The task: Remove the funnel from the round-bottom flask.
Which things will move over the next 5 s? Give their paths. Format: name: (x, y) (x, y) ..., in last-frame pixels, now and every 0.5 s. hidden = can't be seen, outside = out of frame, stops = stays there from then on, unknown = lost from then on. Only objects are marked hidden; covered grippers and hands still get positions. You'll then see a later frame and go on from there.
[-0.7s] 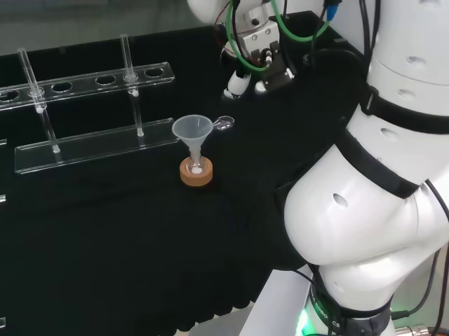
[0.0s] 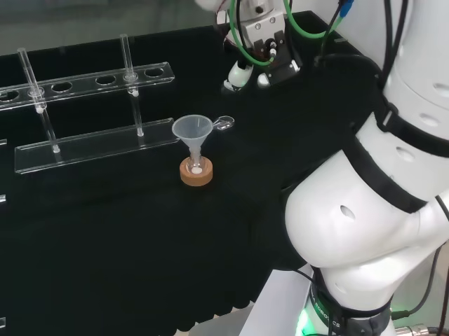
robot's hand: (229, 71) (215, 76) (199, 94) (192, 104) (183, 111) (180, 122) (179, 127) (182, 129) (183, 133) (192, 133) (191, 130)

